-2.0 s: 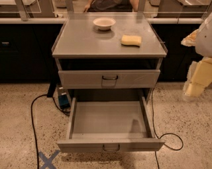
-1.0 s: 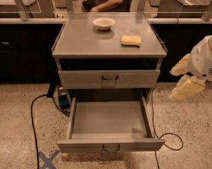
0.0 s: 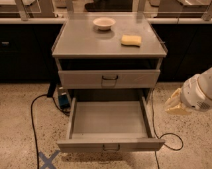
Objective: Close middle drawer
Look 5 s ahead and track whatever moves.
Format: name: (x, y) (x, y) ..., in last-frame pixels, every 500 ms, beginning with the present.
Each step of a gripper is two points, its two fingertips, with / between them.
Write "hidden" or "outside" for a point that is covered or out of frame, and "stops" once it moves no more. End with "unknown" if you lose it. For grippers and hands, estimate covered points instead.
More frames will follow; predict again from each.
robot gripper with yellow fingers: (165, 105)/(165, 111) (163, 109)/(164, 115) (156, 121)/(157, 127) (149, 137)/(150, 142) (145, 148)/(146, 152) (140, 151)/(141, 155) (135, 154)/(136, 158) (129, 156)/(130, 160) (129, 156)/(130, 159) (122, 156)/(123, 159) (118, 155)/(119, 158)

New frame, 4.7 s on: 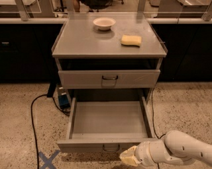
gray drawer with metal handle: (110, 125) (110, 125) (110, 125) (110, 125) (110, 125) (110, 122) (110, 121) (110, 119) (110, 117) (110, 115) (110, 113)
robot gripper with yellow fingers: (120, 155)/(121, 158) (117, 154)/(118, 157) (114, 153)/(115, 156) (113, 152)/(114, 155) (114, 151)/(115, 154) (114, 149)/(115, 152) (114, 146)/(115, 149) (115, 142)/(116, 145) (116, 138)/(116, 141) (116, 134)/(116, 137) (115, 131)/(115, 133)

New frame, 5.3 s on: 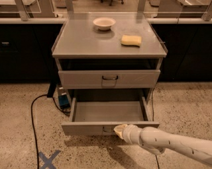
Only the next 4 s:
gray drawer with metal handle: (110, 112) (110, 107) (110, 106) (109, 101) (109, 101) (109, 99) (109, 96) (109, 95) (109, 92)
robot gripper with yellow fingers: (114, 128)/(115, 131) (113, 120)/(114, 122) (115, 119)/(116, 121) (117, 114)/(118, 117) (117, 115)/(118, 117) (119, 111)/(120, 114) (122, 108)/(123, 110) (120, 107)/(121, 109) (118, 105)/(119, 107)

